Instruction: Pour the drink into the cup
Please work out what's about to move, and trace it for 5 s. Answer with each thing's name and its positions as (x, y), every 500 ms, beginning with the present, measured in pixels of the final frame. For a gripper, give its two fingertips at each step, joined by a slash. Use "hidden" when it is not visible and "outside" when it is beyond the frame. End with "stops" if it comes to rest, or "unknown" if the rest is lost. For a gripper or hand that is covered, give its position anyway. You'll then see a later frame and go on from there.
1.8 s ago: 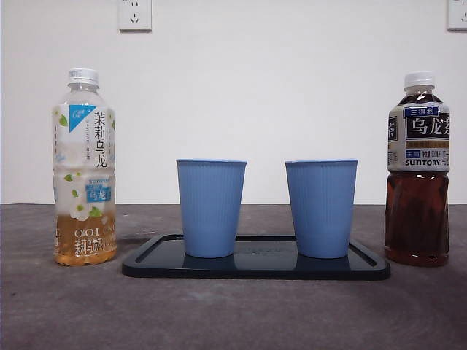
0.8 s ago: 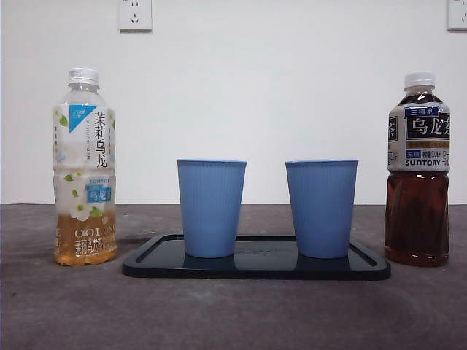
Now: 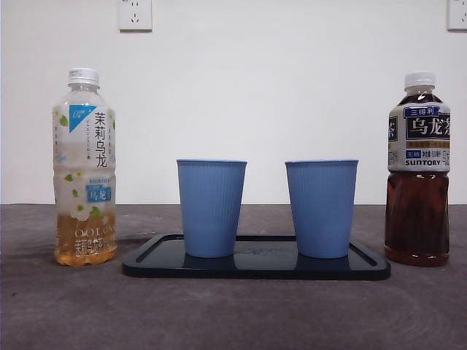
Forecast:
dark oolong tea bottle: (417, 174) (417, 174) (417, 174) (417, 174) (417, 174) (417, 174) (417, 174) (417, 174) (418, 174) (429, 157) (442, 130)
left gripper: outside outside outside (16, 4)/(0, 50) (16, 7)/(0, 53) (18, 7)/(0, 53) (21, 5)/(0, 51) (23, 4)/(0, 50) (24, 3)/(0, 50) (27, 6)/(0, 52) (30, 9)/(0, 55)
right gripper: outside outside outside outside (414, 79)/(466, 106) (399, 104)/(466, 129) (380, 126)/(445, 142) (380, 140)/(418, 148) (383, 145)/(406, 149) (393, 139)/(412, 141) (410, 132)/(425, 133)

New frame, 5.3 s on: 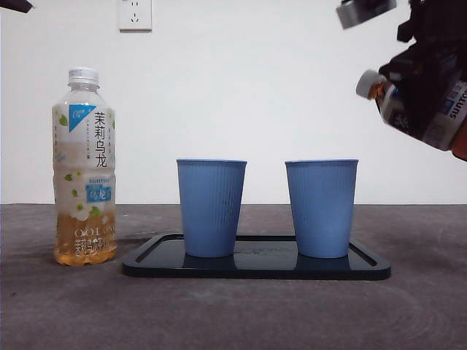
dark oolong tea bottle: (442, 122) (434, 131) (426, 116) (430, 105) (447, 64) (445, 122) (442, 164) (437, 172) stops
left gripper: (30, 9)/(0, 55) (31, 9)/(0, 55) (36, 7)/(0, 53) (36, 7)/(0, 53) (36, 7)/(0, 53) (36, 7)/(0, 53) (36, 7)/(0, 53) (39, 12)/(0, 58) (49, 23)/(6, 69) (71, 68)/(22, 106) (88, 149)/(32, 168)
right gripper: (417, 138)/(431, 137) (423, 160)/(432, 154) (414, 148)/(423, 143) (405, 130)/(417, 126) (404, 56)/(423, 60) (410, 100)/(433, 105) (411, 138)/(434, 143) (401, 138)/(439, 146) (398, 114)/(453, 130) (414, 62)/(466, 87) outside

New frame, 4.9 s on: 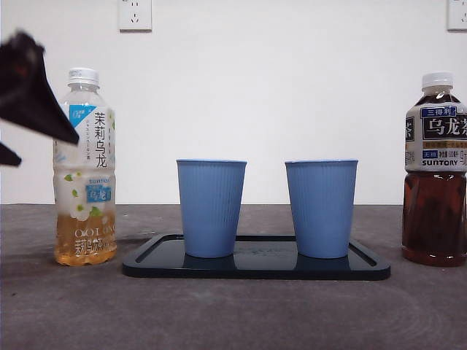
light jasmine oolong tea bottle: (85, 171) (85, 171) (85, 171) (87, 171) (90, 158) (87, 139) (74, 135) (81, 128) (94, 127) (94, 122) (98, 118)
left gripper: (77, 141)/(20, 163) (113, 168)/(62, 180) (127, 156)/(78, 166) (120, 161)/(93, 167) (125, 150)/(99, 156) (122, 139)/(98, 142) (102, 147)/(83, 146) (108, 145)/(92, 144) (116, 150)/(102, 147) (110, 150)/(100, 145) (102, 147)/(94, 140)

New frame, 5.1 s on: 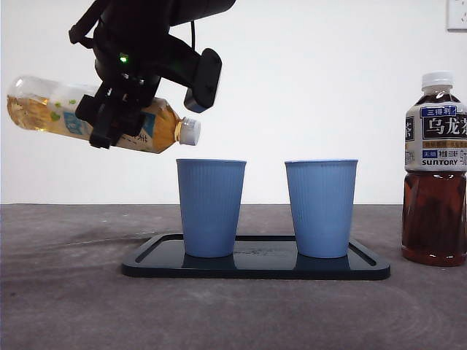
light jasmine oolong tea bottle: (100, 117) (111, 108) (114, 109) (114, 113) (123, 87) (97, 97) (74, 125) (78, 155) (89, 170) stops
left gripper: (99, 147)/(93, 139) (97, 139)/(93, 130) (122, 139)/(112, 131) (153, 141)/(135, 136) (158, 93)/(131, 84) (130, 97)/(100, 93) (102, 122)/(72, 122) (105, 150)/(77, 152) (116, 163)/(88, 166) (121, 162)/(84, 165) (121, 132)/(59, 140)

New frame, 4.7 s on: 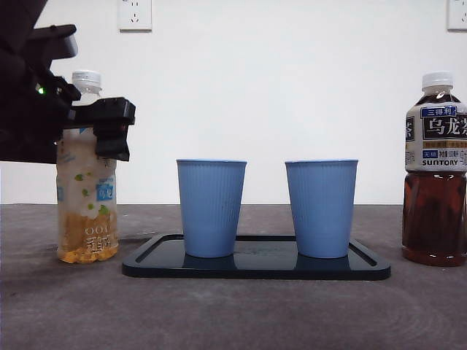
left gripper: (127, 159)/(73, 163) (113, 108)/(46, 119) (14, 1)/(0, 36) outside outside outside outside outside outside outside outside

